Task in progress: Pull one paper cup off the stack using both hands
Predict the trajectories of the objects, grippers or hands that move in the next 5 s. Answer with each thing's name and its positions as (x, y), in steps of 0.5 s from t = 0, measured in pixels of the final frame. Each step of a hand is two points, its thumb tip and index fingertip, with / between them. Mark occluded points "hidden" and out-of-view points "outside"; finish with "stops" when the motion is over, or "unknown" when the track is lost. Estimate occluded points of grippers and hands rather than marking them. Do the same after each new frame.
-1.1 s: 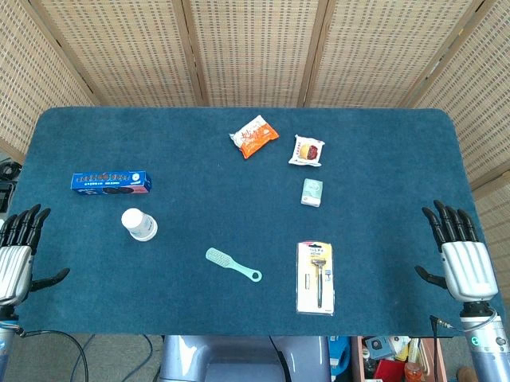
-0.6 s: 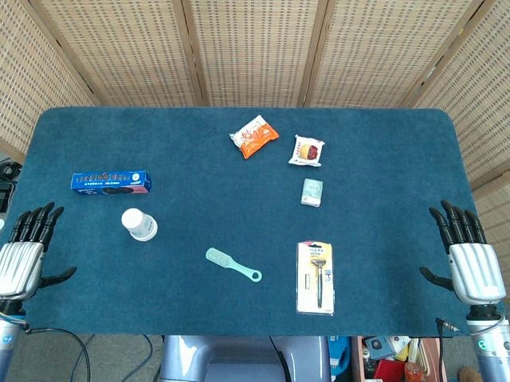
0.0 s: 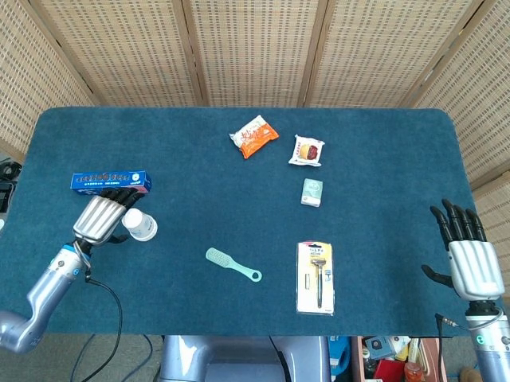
single white paper cup: (139, 224) (139, 224) (138, 225) (135, 213) (181, 207) (248, 207) (290, 211) (297, 214) (295, 216) stops
stack of white paper cups: (140, 225) (140, 225) (139, 226) (138, 214) (184, 207) (252, 208) (295, 212) (301, 216) (299, 218) (300, 220) (300, 222)
left robot hand: (129, 236)/(144, 195) (131, 236)/(145, 202) (136, 236)/(143, 212) (135, 225)/(134, 201) (175, 213)/(172, 193) (241, 210)/(240, 191) (283, 213)/(284, 194) (291, 217)/(290, 198) (290, 218)/(288, 199) (292, 220)/(289, 201) (292, 222)/(290, 202)
right robot hand: (422, 266)/(431, 207) (422, 266)/(430, 207) (423, 266)/(433, 206) (420, 266)/(427, 207) (409, 256)/(406, 204) (384, 236)/(370, 200) (343, 228)/(326, 201) (324, 228)/(307, 205) (317, 232)/(300, 213) stops

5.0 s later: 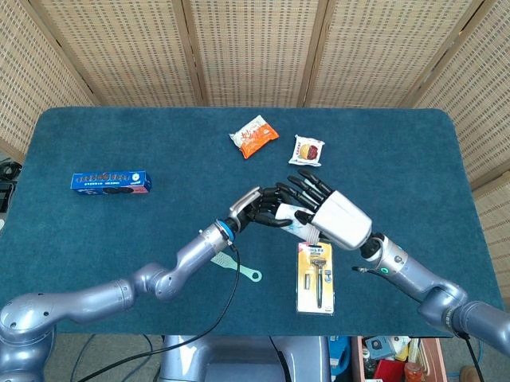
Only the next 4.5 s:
single white paper cup: (296, 220) (296, 220) (294, 220) (293, 219) (254, 197) (205, 189) (173, 201) (159, 207) (160, 206) (155, 210)
stack of white paper cups: (300, 222) (300, 223) (300, 223) (302, 224) (323, 220) (343, 225) (358, 230) (361, 234) (355, 240) (355, 240)
left robot hand: (292, 222)/(290, 202) (292, 223)/(289, 203) (290, 222)/(288, 202) (289, 221)/(288, 202) (249, 200)/(245, 181) (202, 194)/(199, 174) (172, 207)/(171, 187) (160, 216)/(162, 188) (163, 220)/(171, 169) (151, 214)/(155, 160)
right robot hand: (316, 234)/(297, 215) (314, 235)/(295, 216) (317, 234)/(298, 216) (320, 235)/(300, 216) (347, 232)/(328, 213) (354, 233)/(338, 219) (345, 236)/(329, 225) (339, 240)/(311, 221) (339, 242)/(298, 218) (349, 228)/(322, 196)

